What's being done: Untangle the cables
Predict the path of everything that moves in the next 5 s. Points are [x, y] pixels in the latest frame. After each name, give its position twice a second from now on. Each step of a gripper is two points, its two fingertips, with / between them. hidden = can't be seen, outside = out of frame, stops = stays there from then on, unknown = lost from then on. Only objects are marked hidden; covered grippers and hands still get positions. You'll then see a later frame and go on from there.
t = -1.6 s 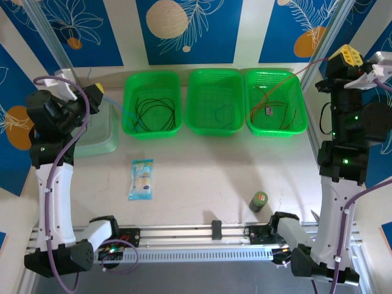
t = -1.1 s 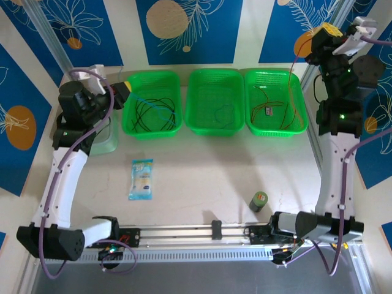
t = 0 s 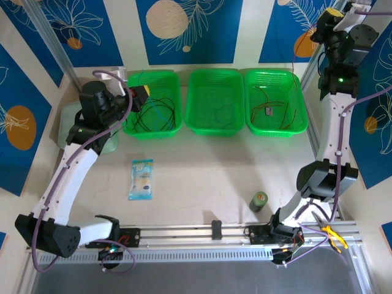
red cable: [294, 61] [285, 79] [276, 96] [272, 104] stops
blue cable: [155, 107] [156, 108] [156, 109] [157, 110] [158, 110] [160, 111] [168, 109] [181, 107] [189, 109] [197, 119] [200, 125]
robot's left gripper: [147, 88]/[147, 88] [149, 89]/[149, 89] [150, 91]/[150, 91] [150, 92]/[151, 92] [151, 92]/[152, 92] [153, 96]/[153, 96] [163, 90]/[163, 90] [172, 80]/[173, 80] [185, 81]/[185, 81] [199, 102]/[199, 102] [203, 109]/[203, 109]
robot's right gripper: [328, 11]/[329, 11] [304, 51]/[304, 51] [297, 68]/[298, 68] [300, 82]/[301, 83] [284, 94]/[287, 95] [276, 93]/[294, 102] [254, 83]/[269, 86] [220, 102]/[226, 96] [206, 106]/[210, 100] [209, 98]/[214, 89] [201, 102]/[203, 95]

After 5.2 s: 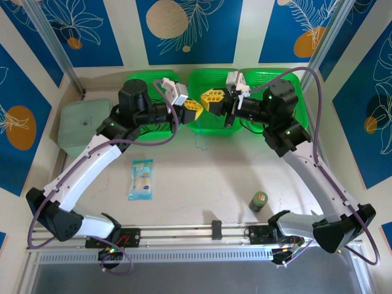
blue cable: [200, 124] [198, 123] [191, 113] [186, 106] [186, 105] [186, 104] [186, 104] [186, 103] [176, 100] [187, 94] [196, 94]
robot's left gripper: [202, 109]/[203, 110] [202, 109]/[202, 109] [193, 87]/[193, 87] [183, 83]/[183, 83] [183, 84]/[183, 84] [183, 84]/[184, 84] [183, 84]/[184, 84] [183, 84]/[184, 84] [157, 75]/[157, 75] [130, 83]/[130, 83] [130, 81]/[130, 81]
robot's right gripper: [202, 97]/[202, 97] [206, 93]/[207, 93] [214, 102]/[220, 92] [187, 122]/[190, 112] [181, 109]/[184, 98] [183, 103]/[185, 96] [181, 99]/[183, 94] [180, 97]/[180, 97] [194, 106]/[194, 106] [252, 91]/[252, 91] [274, 87]/[274, 87]

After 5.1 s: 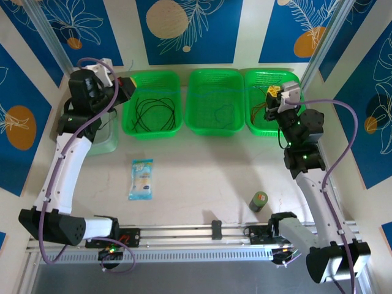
blue cable: [197, 94] [211, 107] [227, 89] [225, 79] [223, 75] [218, 76] [217, 81] [212, 101] [213, 104] stops
robot's left gripper: [134, 82]/[134, 82] [176, 95]/[176, 96] [223, 122]/[224, 123] [229, 108]/[230, 108] [217, 102]/[222, 108] [209, 109]/[218, 124] [208, 94]/[219, 111] [172, 92]/[190, 105] [147, 109]/[167, 119] [135, 115]/[158, 122] [115, 132]/[139, 134]
robot's right gripper: [272, 87]/[273, 87] [259, 76]/[259, 76] [240, 66]/[240, 66] [239, 55]/[239, 55] [233, 57]/[233, 57] [236, 55]/[236, 55] [240, 55]/[240, 55] [232, 86]/[232, 86] [221, 91]/[237, 95] [230, 80]/[252, 83] [271, 110]/[292, 115]

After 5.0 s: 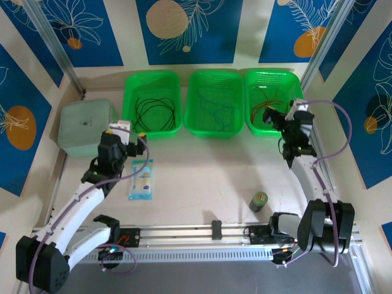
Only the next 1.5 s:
robot's left gripper: [115, 131]/[140, 134] [117, 141]/[140, 143] [115, 142]/[138, 144] [120, 143]/[142, 146]
robot's right gripper: [270, 109]/[292, 115] [270, 128]/[289, 134] [258, 127]/[279, 129] [248, 141]/[268, 141]

